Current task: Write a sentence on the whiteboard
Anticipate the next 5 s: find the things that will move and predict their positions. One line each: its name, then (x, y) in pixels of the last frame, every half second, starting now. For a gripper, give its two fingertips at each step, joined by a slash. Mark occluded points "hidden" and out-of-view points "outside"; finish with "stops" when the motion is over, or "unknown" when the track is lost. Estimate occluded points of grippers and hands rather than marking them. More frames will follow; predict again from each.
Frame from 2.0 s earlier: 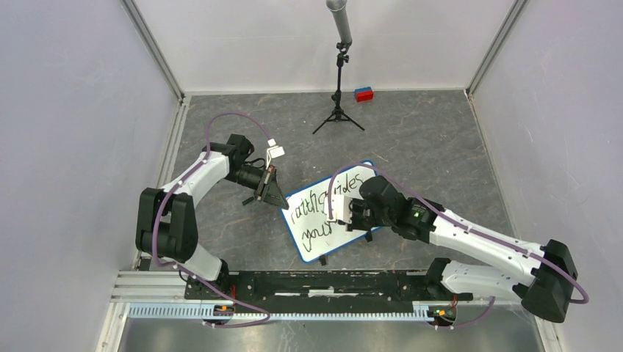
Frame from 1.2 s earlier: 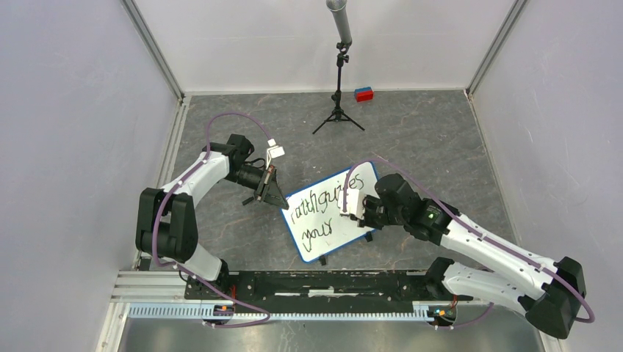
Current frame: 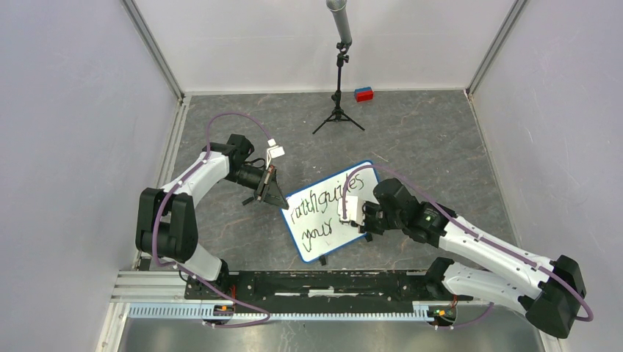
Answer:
robot's right gripper: (355, 222)/(355, 220) (356, 215)/(357, 213) (360, 219)/(360, 217) (361, 212)/(362, 210) (364, 211)/(365, 209) (364, 211)/(365, 209) (362, 215)/(362, 213) (366, 216)/(367, 215) (367, 208)/(367, 206) (368, 215)/(368, 213) (370, 208)/(371, 206)

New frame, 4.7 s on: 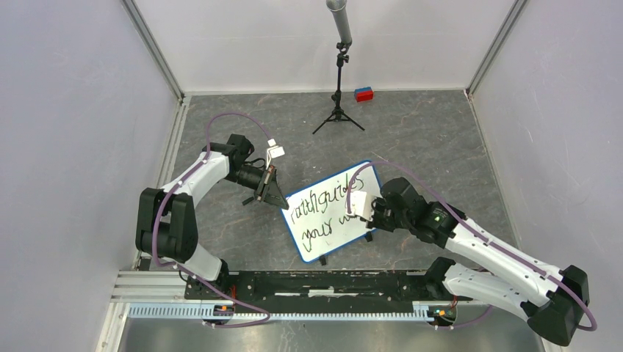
white marker pen: (363, 219) (364, 214) (364, 213) (364, 214) (365, 212) (367, 209) (366, 213) (365, 217) (368, 218) (369, 218) (370, 207)
robot's left gripper: (289, 207)/(289, 207) (289, 207)/(289, 207) (289, 207)/(289, 207) (289, 207)/(289, 207) (289, 207)/(289, 207) (289, 207)/(289, 207) (289, 207)/(289, 207) (289, 207)/(289, 207) (289, 207)/(289, 207) (289, 207)/(289, 207) (282, 191)/(285, 197)
robot's right gripper: (370, 216)/(370, 214) (369, 207)/(370, 205) (368, 206)/(368, 204) (371, 207)/(372, 205) (375, 206)/(375, 204) (376, 202)/(377, 201) (377, 216)/(377, 214) (372, 220)/(373, 218) (384, 214)/(384, 212) (385, 216)/(386, 214) (370, 200)/(370, 198)

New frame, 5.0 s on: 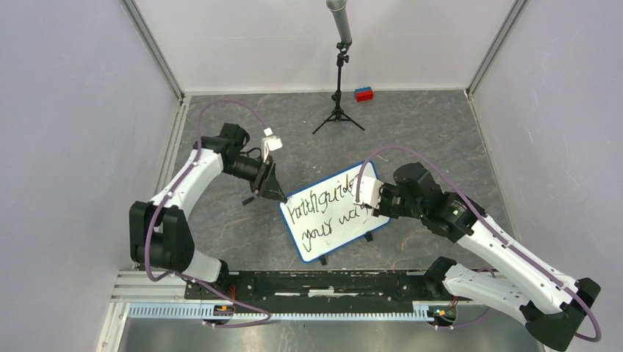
white marker pen: (370, 207) (362, 205) (356, 204) (357, 200) (359, 199) (359, 197) (353, 188) (338, 182) (333, 184) stops
black marker cap: (248, 200) hidden hidden (248, 200) (248, 200) (245, 199) (239, 196) (249, 193) (265, 193) hidden hidden
robot's left gripper: (283, 195)/(286, 199) (238, 193)/(247, 200) (242, 195)/(249, 206) (242, 193)/(248, 203) (246, 199)/(252, 206) (248, 200)/(249, 202) (246, 176)/(247, 177) (284, 184)/(284, 185) (297, 185)/(297, 186) (301, 185)/(301, 187) (303, 187)/(303, 188)
robot's right gripper: (371, 200)/(371, 198) (355, 204)/(355, 202) (353, 201)/(354, 200) (354, 197)/(355, 195) (357, 197)/(357, 195) (357, 196)/(358, 195) (349, 183)/(350, 181) (337, 177)/(337, 175) (333, 181)/(333, 179) (329, 184)/(329, 182) (329, 184)/(329, 183)

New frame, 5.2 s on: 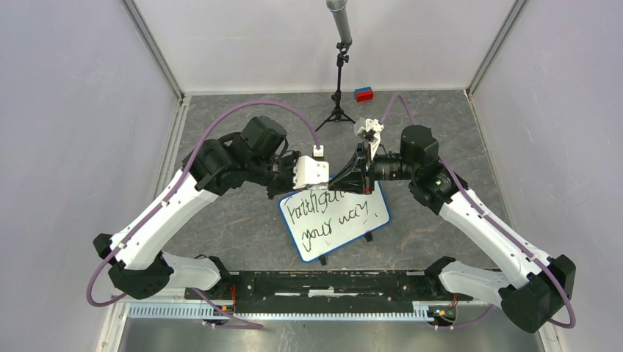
white marker pen: (331, 187) (331, 187) (331, 188) (330, 186) (331, 184) (331, 184) (333, 186) (337, 185) (338, 175) (335, 174) (329, 181)
robot's left gripper: (302, 187)/(302, 188) (301, 190)/(301, 191) (303, 193)/(303, 194) (304, 192)/(305, 193) (307, 187)/(307, 188) (311, 183)/(311, 184) (316, 188)/(316, 188) (316, 189)/(316, 190) (311, 161)/(313, 177) (300, 166)/(304, 188) (313, 186)/(313, 187)
robot's right gripper: (329, 184)/(329, 183) (329, 185)/(329, 183) (328, 186)/(328, 185) (328, 185)/(328, 183) (329, 182)/(330, 180) (330, 181)/(330, 180) (326, 185)/(326, 183) (324, 186)/(325, 185) (335, 171)/(336, 169) (333, 171)/(333, 170) (327, 178)/(327, 177)

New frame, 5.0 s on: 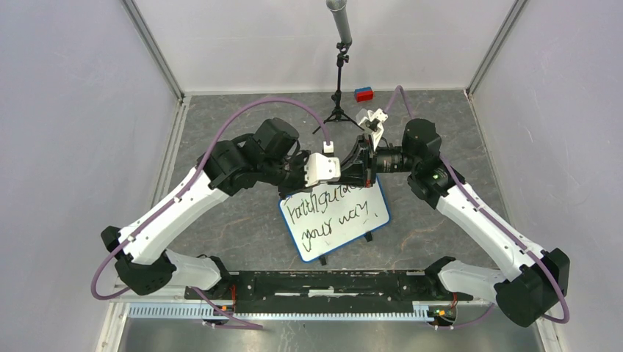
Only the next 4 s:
white marker pen: (329, 182) (325, 173) (316, 146) (284, 158) (252, 171) (246, 178) (249, 182) stops
black marker cap: hidden hidden (297, 154) hidden hidden hidden (243, 197) stops
robot's left gripper: (313, 187)/(313, 189) (312, 192)/(313, 193) (298, 163)/(298, 164) (242, 171)/(243, 171) (241, 192)/(243, 192) (238, 199)/(244, 199) (233, 198)/(251, 201) (209, 145)/(233, 149) unknown
robot's right gripper: (327, 179)/(327, 178) (326, 182)/(325, 180) (342, 162)/(345, 147) (380, 154)/(392, 136) (384, 173)/(397, 155) (384, 175)/(397, 158) (386, 176)/(399, 158) (415, 146)/(434, 130) unknown

